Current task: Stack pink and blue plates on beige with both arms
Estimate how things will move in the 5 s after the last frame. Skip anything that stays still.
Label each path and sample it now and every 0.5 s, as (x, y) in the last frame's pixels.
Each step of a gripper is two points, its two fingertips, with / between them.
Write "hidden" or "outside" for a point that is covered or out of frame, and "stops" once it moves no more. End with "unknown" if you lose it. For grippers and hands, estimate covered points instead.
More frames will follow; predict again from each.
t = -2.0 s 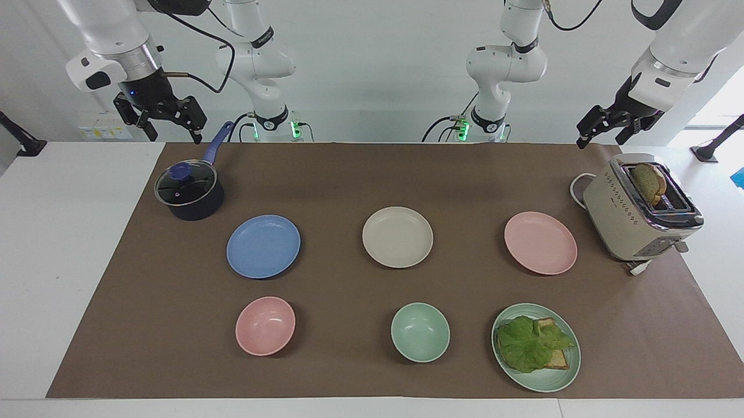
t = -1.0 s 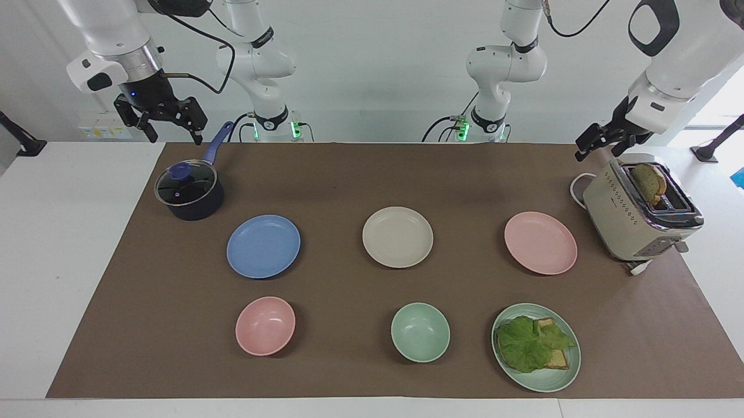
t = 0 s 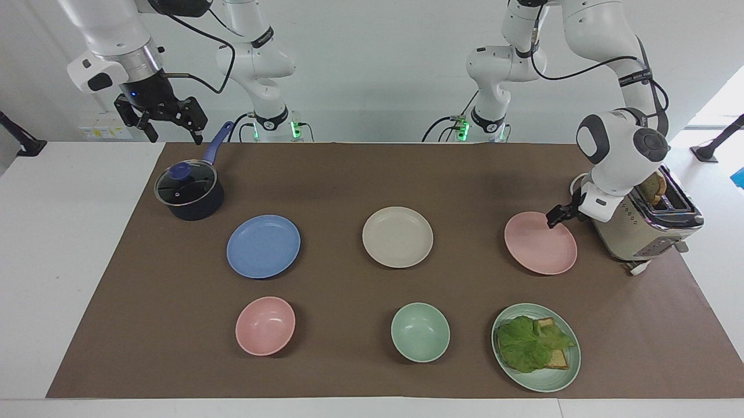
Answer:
pink plate: (541, 243) (541, 243) (541, 243) (536, 238) (531, 232) (503, 225) (448, 220) (412, 219) (399, 224) (398, 234) (398, 235)
robot's left gripper: (552, 225)/(580, 219) (552, 231)/(579, 224) (558, 231)/(571, 227) (562, 229)/(565, 228) (561, 221)/(563, 221) (537, 217)/(539, 217) (483, 215)/(485, 214) (445, 214)/(446, 214) (432, 220)/(433, 220) (427, 221)/(443, 221) (448, 229)/(478, 227)
robot's right gripper: (156, 139)/(198, 142) (157, 140)/(198, 142) (157, 139)/(198, 142) (157, 139)/(198, 141) (157, 139)/(198, 141) (157, 139)/(199, 141) (158, 140)/(200, 142) (157, 151)/(197, 154) (162, 156)/(201, 159) (163, 163)/(202, 166) (179, 195)/(216, 197)

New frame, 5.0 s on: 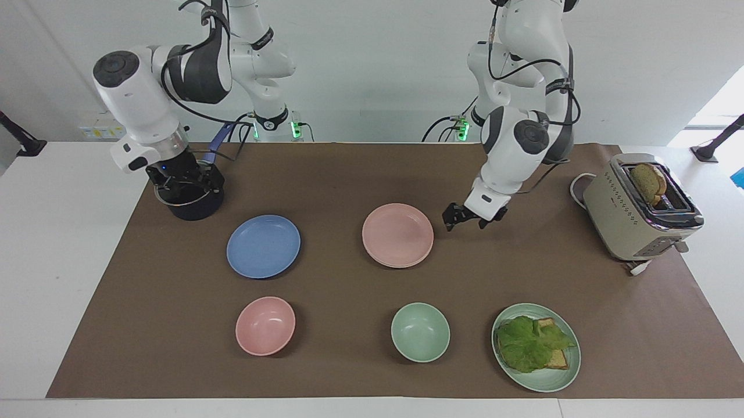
blue plate: (263, 246) (263, 246) (263, 246) (263, 246) (263, 245) (263, 232) (275, 213) (351, 210) (397, 213) (398, 222) (400, 224)
robot's left gripper: (451, 229)/(482, 227) (532, 220)/(565, 219) (565, 207)/(600, 204) (581, 185)/(618, 182) (583, 183)/(621, 180) (583, 183)/(620, 180) (583, 183)/(620, 180) (583, 183)/(620, 180) (591, 182)/(628, 179) (600, 182)/(636, 177) (599, 182)/(635, 177)
robot's right gripper: (180, 196)/(216, 199) (201, 235)/(234, 235) (212, 247)/(243, 247) (219, 253)/(238, 252) (227, 247)/(230, 247) (225, 223)/(226, 223) (255, 209)/(256, 208) (312, 207)/(314, 206) (361, 208)/(363, 208) (364, 217)/(366, 217) (366, 221)/(368, 221)

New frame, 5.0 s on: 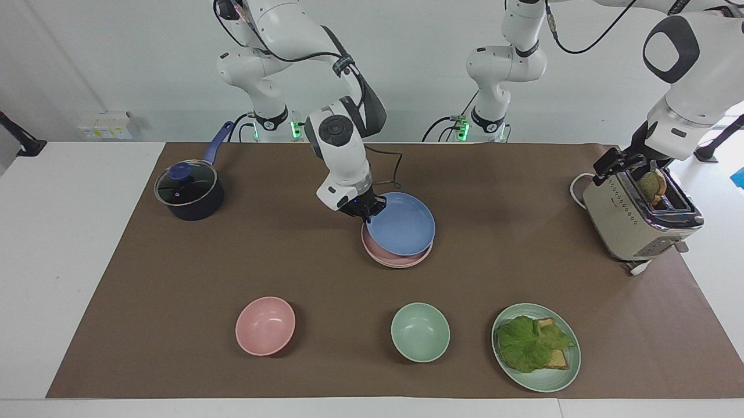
robot's right gripper: (367, 221)/(368, 221) (365, 225)/(366, 225) (361, 231)/(365, 230) (345, 232)/(373, 227) (287, 228)/(322, 225) (237, 201)/(273, 203) (199, 176)/(234, 181) (178, 150)/(218, 155) (160, 137)/(200, 141) (160, 136)/(199, 140) (155, 140)/(195, 143)

